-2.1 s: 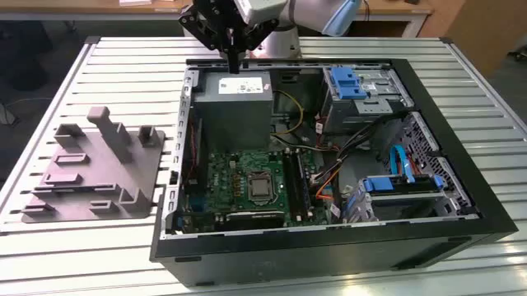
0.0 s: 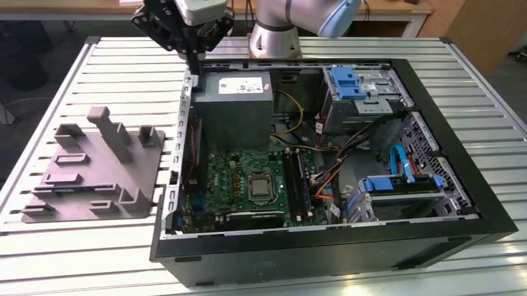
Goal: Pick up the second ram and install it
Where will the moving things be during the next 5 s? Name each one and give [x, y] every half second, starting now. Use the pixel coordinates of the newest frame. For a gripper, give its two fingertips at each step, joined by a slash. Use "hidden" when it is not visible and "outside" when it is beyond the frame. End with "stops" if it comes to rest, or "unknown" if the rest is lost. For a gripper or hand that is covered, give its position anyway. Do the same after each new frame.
gripper: [199, 76]/[199, 76] [192, 77]/[192, 77] [187, 78]/[187, 78] [184, 79]/[184, 79] [179, 79]/[179, 79] [176, 81]/[176, 81] [174, 82]/[173, 82] [170, 83]/[170, 83] [168, 84]/[168, 84] [166, 85]/[166, 85] [162, 86]/[162, 86]

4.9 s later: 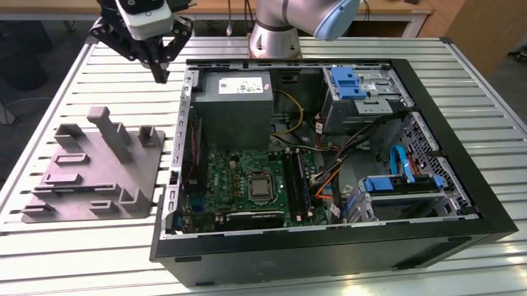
gripper: [163, 86]/[163, 86] [159, 88]/[159, 88] [153, 92]/[153, 92] [139, 95]/[139, 95] [126, 99]/[125, 99] [116, 103]/[116, 103] [112, 105]/[112, 105] [109, 106]/[109, 106] [107, 107]/[107, 107] stops

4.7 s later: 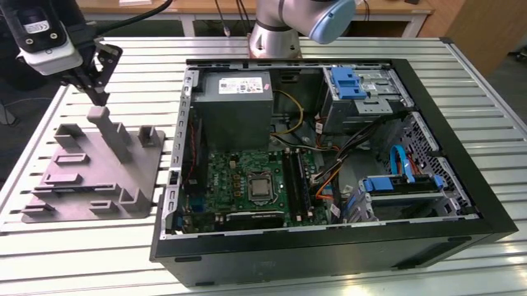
gripper: [104, 109]/[104, 109] [102, 110]/[102, 110] [99, 113]/[99, 113] [96, 115]/[96, 115] [94, 117]/[94, 117] [93, 119]/[93, 119] [92, 121]/[92, 121] [89, 125]/[89, 125] [86, 129]/[86, 129] [86, 131]/[86, 131] [86, 134]/[86, 134]

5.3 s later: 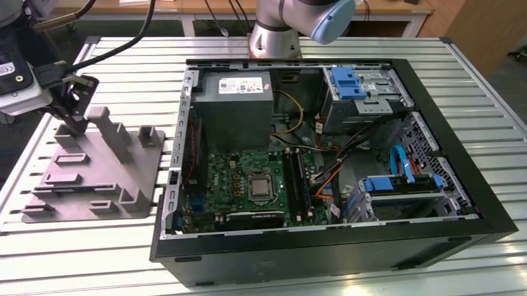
gripper: [85, 136]/[84, 136] [82, 142]/[82, 142] [79, 154]/[78, 154] [74, 161]/[74, 161] [72, 164]/[72, 164] [68, 166]/[68, 166] [69, 170]/[69, 170] [70, 174]/[70, 174] [69, 177]/[69, 177] [71, 181]/[71, 181] [74, 184]/[74, 184]

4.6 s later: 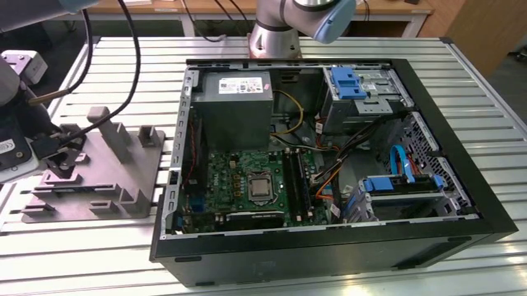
gripper: [72, 182]/[72, 182] [74, 185]/[74, 185] [77, 188]/[77, 188] stops

